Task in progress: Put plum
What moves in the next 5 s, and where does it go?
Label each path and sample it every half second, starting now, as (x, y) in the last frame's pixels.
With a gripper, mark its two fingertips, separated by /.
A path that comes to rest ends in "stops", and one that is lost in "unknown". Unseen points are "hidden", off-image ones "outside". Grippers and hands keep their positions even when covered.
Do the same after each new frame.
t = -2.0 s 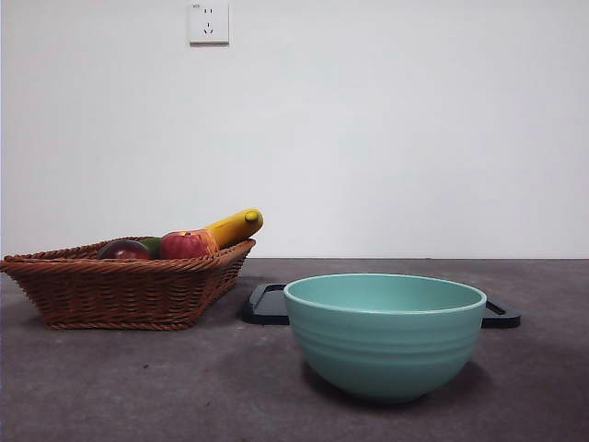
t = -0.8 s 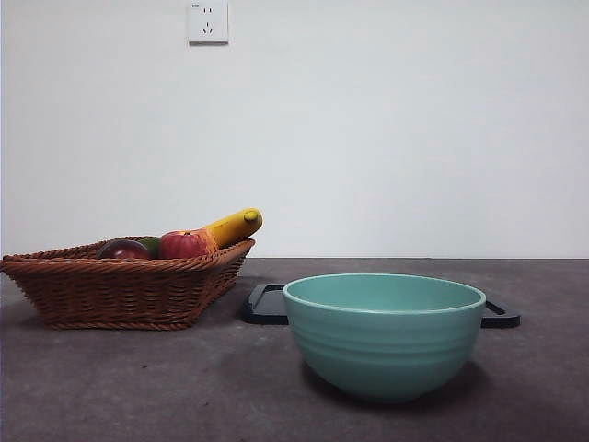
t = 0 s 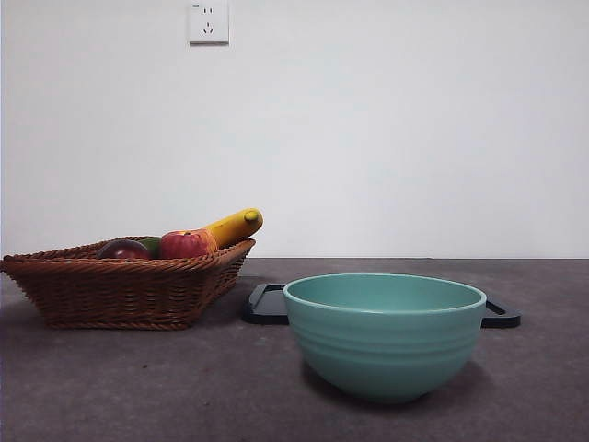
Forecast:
dark red plum: (125, 267) (125, 267) (125, 267) (125, 267) (125, 267) (125, 267) (129, 239) (291, 102) (375, 284) (380, 312) (382, 321)
left gripper: outside outside outside (46, 138)/(118, 113) (76, 203)/(144, 193) (101, 260)/(155, 261) (108, 232)/(155, 238) (254, 108)/(322, 86) (350, 276)/(411, 294) (355, 306)/(419, 324) (318, 156)/(380, 141)

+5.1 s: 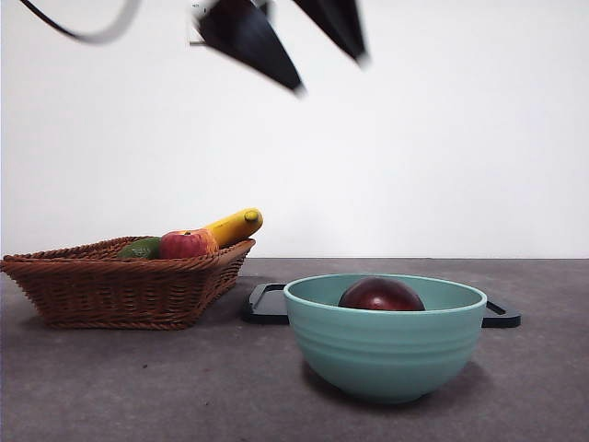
dark red plum: (382, 321) (382, 321) (382, 321) (382, 321) (382, 321) (382, 320) (370, 246) (361, 228) (356, 269) stops
teal bowl: (385, 337) (385, 337) (385, 337) (385, 337) (385, 337) (386, 336) (372, 260) (361, 239) (357, 278) stops
left gripper: (302, 91)/(364, 62) outside (18, 35)/(47, 0) (2, 42)/(28, 0) stops
right gripper: outside outside outside (457, 191)/(529, 232) (436, 254)/(492, 271) (428, 307)/(455, 305) (418, 241)/(429, 241) (406, 224)/(414, 226) (399, 265)/(408, 267) (395, 165)/(426, 174) (469, 1)/(502, 19)

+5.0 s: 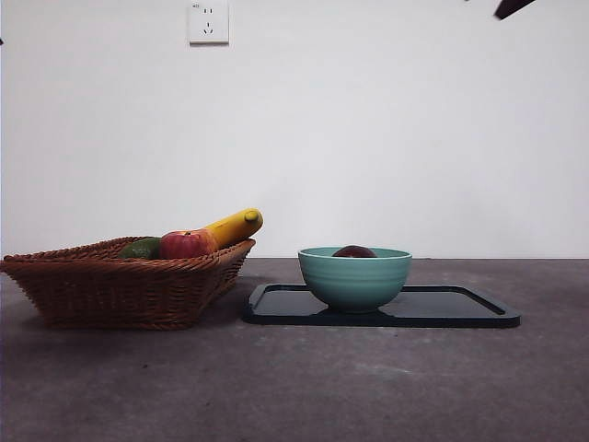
dark red plum: (354, 270) (354, 270) (354, 270) (354, 270) (354, 270) (354, 270) (354, 269) (352, 264) (329, 79) hidden (123, 61)
left gripper: (2, 42)/(28, 0) (2, 42)/(28, 0) (19, 41)/(49, 0) (120, 56)/(162, 17) (286, 116)/(339, 78) (324, 221)/(378, 208) (334, 261)/(386, 261) (331, 257)/(379, 258) (307, 80)/(354, 65) outside (95, 56)/(151, 46)
right gripper: (465, 0)/(498, 18) (563, 14)/(587, 51) (580, 2)/(587, 39) stops

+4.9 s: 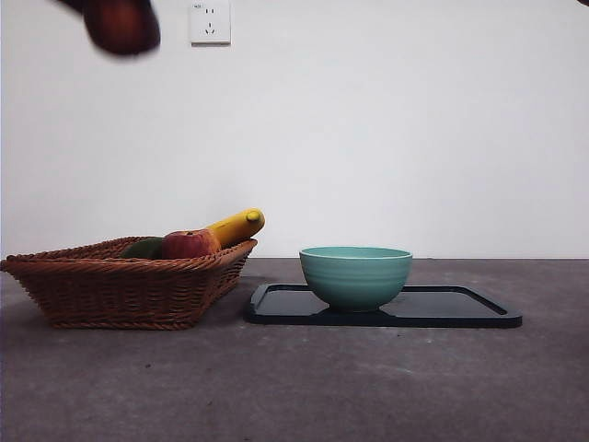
dark red plum: (121, 21) (131, 212) (128, 258) (128, 267) stops
teal bowl: (354, 279) (354, 279) (354, 279) (354, 279) (354, 279) (354, 279) (354, 279) (354, 279) (354, 279) (355, 276) (381, 131)
left gripper: (92, 18)/(150, 5) (106, 201)/(155, 204) (104, 250)/(155, 253) (98, 193)/(154, 179) (65, 79)/(110, 39) (17, 39)/(48, 0) stops
right gripper: (583, 4)/(587, 41) (583, 4)/(587, 41) (583, 4)/(587, 41) (583, 4)/(587, 41) (583, 4)/(587, 41) (571, 4)/(582, 41) (495, 27)/(534, 60) (401, 139)/(441, 153) (383, 256)/(422, 264) (396, 260)/(406, 261) (433, 115)/(443, 117)

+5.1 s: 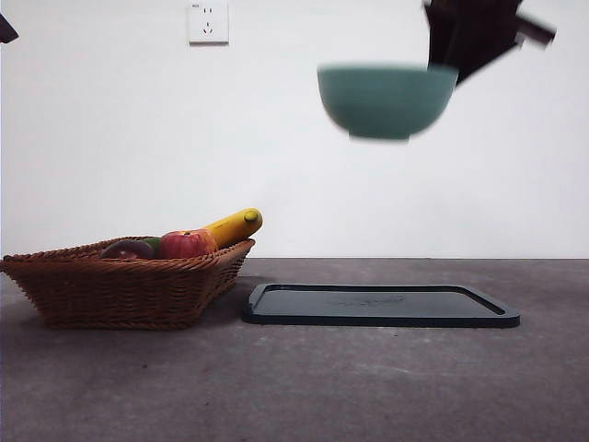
teal bowl: (387, 101) (382, 165) (380, 311) (379, 340) stops
left gripper: (17, 39)/(48, 0) (17, 39)/(48, 0) (17, 39)/(48, 0) (17, 39)/(48, 0) (17, 39)/(48, 0) (14, 40)/(46, 0) (20, 17)/(53, 0) (23, 3)/(57, 0) (23, 3)/(57, 0) outside outside
right gripper: (440, 85)/(450, 87) (439, 137)/(455, 139) (425, 287)/(442, 284) (421, 276)/(446, 278) (405, 123)/(459, 145) (563, 19)/(587, 55) outside outside outside outside outside

